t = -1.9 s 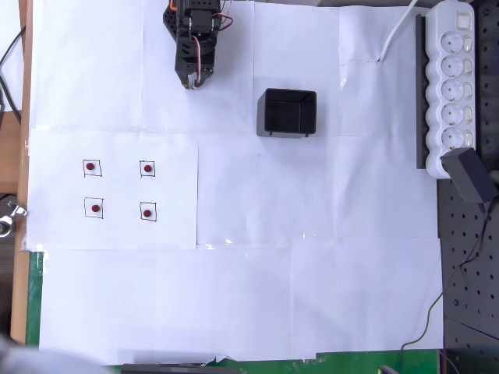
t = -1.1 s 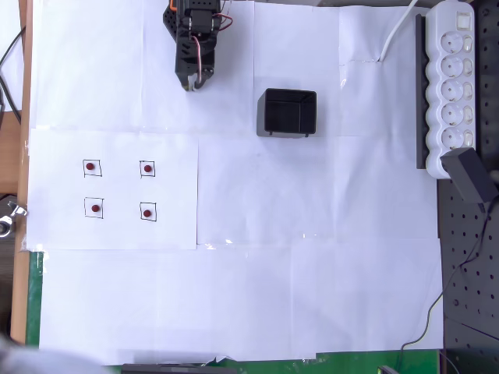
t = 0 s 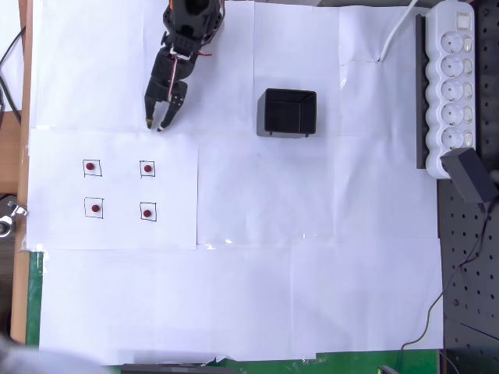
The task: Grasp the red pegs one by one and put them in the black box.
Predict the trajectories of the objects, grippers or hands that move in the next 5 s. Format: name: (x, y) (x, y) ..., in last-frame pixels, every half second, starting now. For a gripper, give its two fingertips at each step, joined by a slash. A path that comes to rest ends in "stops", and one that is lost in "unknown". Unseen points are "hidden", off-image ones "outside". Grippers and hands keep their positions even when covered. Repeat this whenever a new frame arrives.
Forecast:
red peg: (147, 168) (147, 168) (147, 168) (147, 168) (164, 161) (238, 128) hidden hidden (281, 110) stops
black robot gripper: (149, 128)/(158, 131) (145, 149)/(157, 153) (141, 170)/(155, 175) (141, 170)/(152, 173) (159, 162)/(168, 164) (233, 127)/(241, 126) (278, 112)/(285, 108) (223, 122)/(242, 118) (175, 142)/(197, 141) (153, 175)/(172, 178) (145, 199)/(164, 203)

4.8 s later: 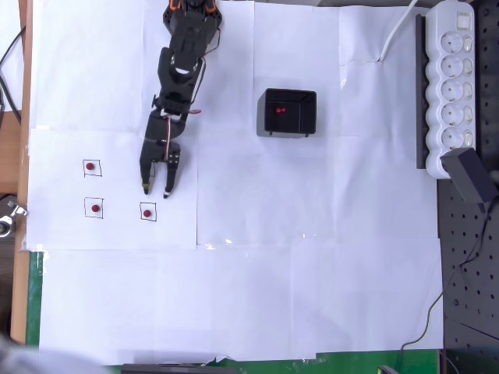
red peg: (147, 213) (147, 213) (147, 213) (147, 213) (147, 213) (147, 213) (148, 213) (157, 202) (167, 185) hidden hidden
black robot gripper: (146, 194)/(165, 198) (141, 205)/(160, 210) (137, 211)/(156, 216) (134, 214)/(153, 219) (134, 214)/(153, 220) (136, 215)/(154, 221) (139, 216)/(154, 221) (152, 204)/(161, 207) (209, 155)/(218, 155) (268, 120)/(277, 117) (235, 115)/(249, 113)

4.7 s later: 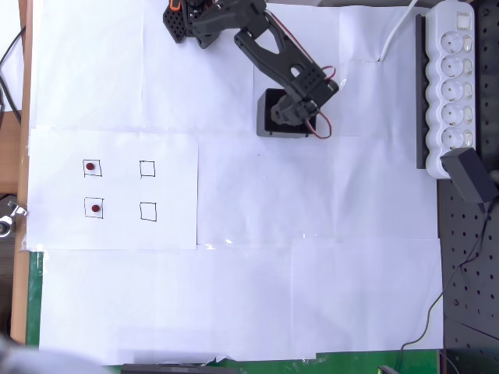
black robot gripper: (276, 117)/(285, 113) (208, 113)/(225, 113) (146, 116)/(169, 119) (113, 141)/(133, 151) (103, 150)/(120, 163) (91, 156)/(109, 170) (85, 162)/(103, 175) (83, 164)/(99, 176) (82, 164)/(93, 172) (122, 148)/(130, 152) (213, 128)/(222, 127)

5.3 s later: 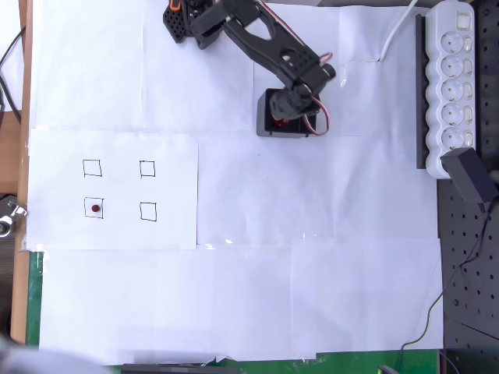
red peg: (284, 119) (272, 117) stops
red peg: (95, 208) (95, 208) (95, 208) (95, 208) (95, 208) (95, 208) (95, 208) (95, 208) (94, 207) (99, 203) (152, 177)
black robot gripper: (278, 118)/(286, 115) (283, 121)/(298, 111) (174, 144)/(198, 144) (97, 174)/(119, 183) (85, 199)/(105, 211) (86, 204)/(105, 215) (86, 207)/(103, 218) (86, 207)/(101, 216) (86, 207)/(99, 214) (94, 203)/(103, 207) (147, 177)/(157, 179)

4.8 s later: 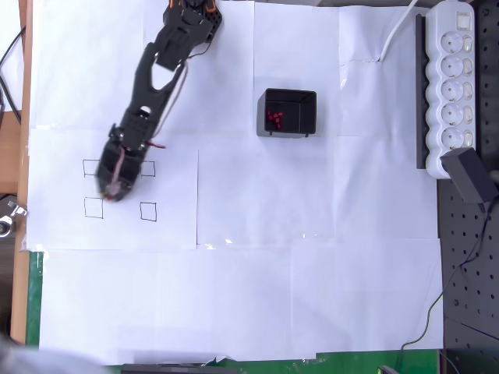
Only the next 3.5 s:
red peg: (109, 197) (217, 148) (280, 119) (276, 120) (272, 120) stops
black robot gripper: (104, 197)/(114, 200) (211, 148)/(221, 147) (264, 118)/(273, 115) (235, 118)/(244, 116) (206, 118)/(214, 117) (189, 101)/(196, 101) (187, 91)/(193, 91) (187, 89)/(193, 89)

